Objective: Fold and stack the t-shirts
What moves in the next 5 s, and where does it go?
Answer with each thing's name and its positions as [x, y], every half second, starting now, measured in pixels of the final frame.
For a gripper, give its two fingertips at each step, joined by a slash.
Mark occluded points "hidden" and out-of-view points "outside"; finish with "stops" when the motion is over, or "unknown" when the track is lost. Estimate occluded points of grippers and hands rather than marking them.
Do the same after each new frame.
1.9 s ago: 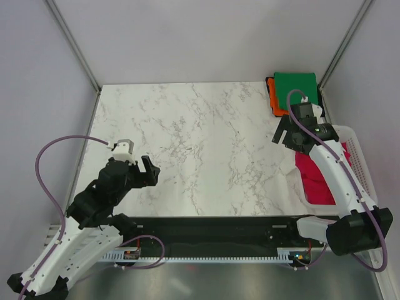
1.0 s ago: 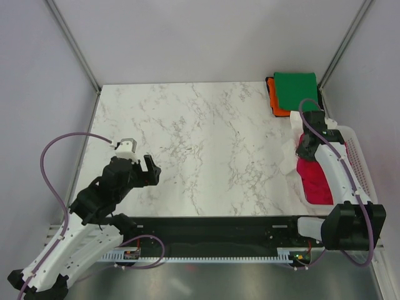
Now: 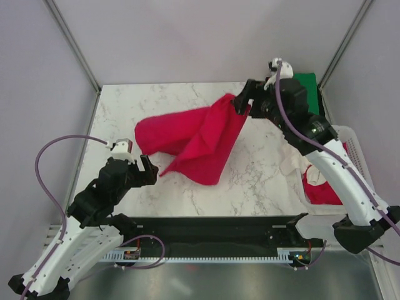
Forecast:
crimson t-shirt: [195, 139] [200, 171] [200, 173] [200, 173] [200, 173] [200, 173] [200, 173] [200, 173] [202, 172] stops
robot's left gripper: [136, 169]/[157, 167] [137, 169]/[158, 167] [164, 194]/[182, 193] [173, 198]/[189, 195] [172, 202]/[186, 199] [173, 202]/[186, 199] [173, 201]/[186, 198] [172, 202]/[185, 199] [175, 212]/[188, 209] [186, 222]/[200, 222] [195, 218]/[201, 218]
robot's right gripper: [234, 99]/[252, 100] [237, 154]/[257, 157] [213, 176]/[234, 175] [213, 172]/[229, 169] [215, 163]/[222, 161] [213, 162]/[223, 159] [217, 163]/[220, 162] [227, 154]/[227, 154] [264, 156]/[264, 156] [271, 162]/[271, 162] [273, 162]/[273, 162]

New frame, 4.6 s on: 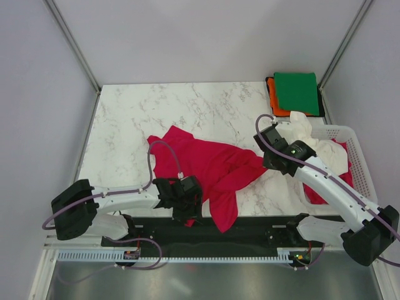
crimson t-shirt: [203, 171] [203, 171] [203, 171] [205, 170] [217, 155] [213, 161] [208, 166] [198, 160] [187, 151] [187, 151] [187, 144]
robot's left gripper: [187, 222]/[202, 221] [193, 218]/[202, 218] [187, 221]/[199, 222] [196, 212]/[196, 212] [173, 115]/[173, 115] [62, 99]/[62, 99] [101, 66]/[101, 66] [142, 97]/[162, 96] [136, 130]/[157, 127] [138, 165]/[156, 159] [137, 147]/[154, 141]
robot's right gripper: [271, 162]/[271, 162] [273, 162]/[273, 162] [272, 163]/[272, 163] [273, 160]/[273, 160] [278, 97]/[278, 97] [355, 108]/[355, 108] [337, 77]/[337, 77] [255, 97]/[274, 102] [243, 133]/[263, 137] [232, 141]/[251, 144] [232, 136]/[250, 139]

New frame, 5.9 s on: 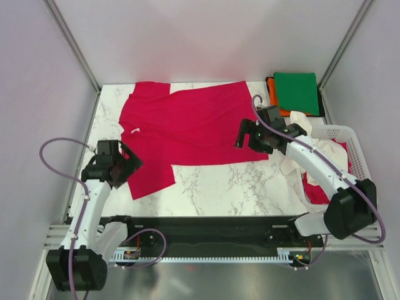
crimson t-shirt: [187, 131] [187, 131] [187, 130] [188, 130] [188, 129] [189, 131] [192, 132] [194, 130] [194, 127] stops
robot's left gripper: [126, 179]/[141, 164] [129, 199]/[139, 183] [134, 193]/[135, 192] [130, 170]/[130, 170] [128, 171]/[128, 171] [125, 163]/[125, 163] [117, 153]/[117, 153] [129, 128]/[129, 128] [133, 113]/[133, 113] [119, 113]/[135, 103] [119, 158]/[131, 144]
robot's right gripper: [235, 146]/[254, 150] [243, 157]/[262, 163] [256, 160]/[275, 168] [259, 164]/[275, 170] [261, 157]/[267, 159] [268, 156]/[268, 156] [271, 168]/[271, 168] [267, 139]/[267, 139] [267, 131]/[267, 131] [262, 126]/[277, 132] [260, 156]/[273, 161]

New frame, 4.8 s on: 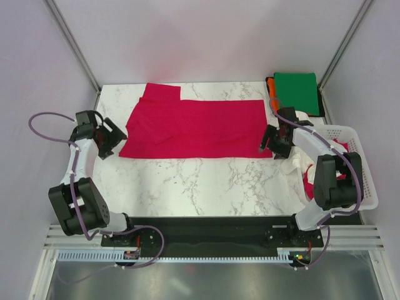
crimson t-shirt: [194, 126] [194, 126] [194, 126] [194, 132] [195, 144] [196, 151] stops
robot's left gripper: [114, 151]/[126, 138] [121, 157]/[132, 145] [128, 151]/[128, 151] [112, 125]/[112, 125] [116, 182]/[122, 169] [114, 156]/[124, 142] [138, 99]/[150, 93] [146, 104]/[156, 99] [157, 103]/[160, 101] [155, 102]/[155, 102] [155, 102]/[155, 102]
robot's right gripper: [260, 151]/[274, 157] [261, 156]/[272, 160] [266, 153]/[266, 153] [271, 131]/[271, 131] [266, 172]/[275, 177] [252, 159]/[268, 166] [232, 176]/[247, 179] [230, 169]/[243, 172] [229, 170]/[241, 173] [230, 139]/[242, 143] [255, 118]/[266, 123]

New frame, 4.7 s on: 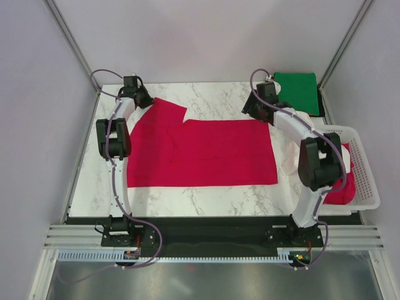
crimson t-shirt: [196, 151] [196, 151] [196, 151] [196, 151] [196, 151] [196, 159] [196, 163] [196, 162] [202, 157] [181, 154] [181, 154]
robot's left gripper: [155, 103]/[155, 103] [155, 102]/[155, 102] [155, 102]/[155, 102] [156, 106]/[156, 106] [149, 108]/[149, 108] [141, 128]/[141, 128] [126, 161]/[136, 153] [141, 167]/[150, 160] [156, 147]/[162, 143] [180, 107]/[191, 102] [149, 133]/[162, 127]
robot's right gripper: [244, 112]/[255, 117] [261, 118]/[272, 122] [263, 119]/[268, 121] [264, 120]/[264, 120] [263, 123]/[263, 123] [271, 138]/[271, 138] [264, 148]/[282, 154] [235, 145]/[252, 148] [225, 168]/[242, 170] [182, 173]/[201, 170] [202, 150]/[220, 151]

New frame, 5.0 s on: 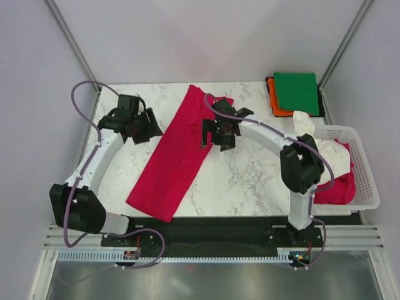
crimson t-shirt: [181, 154] [181, 154] [186, 145] [186, 145] [186, 145] [195, 152] [199, 154] [199, 154] [200, 144] [200, 132] [200, 131]
robot's left gripper: [149, 139]/[162, 133] [151, 170]/[162, 165] [153, 176]/[163, 171] [152, 180]/[161, 174] [150, 182]/[159, 176] [160, 197]/[168, 193] [164, 213]/[173, 209] [175, 211]/[175, 211] [179, 184]/[179, 184] [178, 150]/[178, 150] [179, 138]/[179, 138]
robot's right gripper: [202, 148]/[220, 150] [209, 136]/[212, 136] [213, 125]/[229, 122] [194, 181]/[210, 181] [189, 196]/[190, 196] [213, 201]/[213, 201] [222, 205]/[222, 205] [222, 205]/[222, 205] [220, 185]/[220, 185] [223, 155]/[223, 155] [222, 145]/[222, 145]

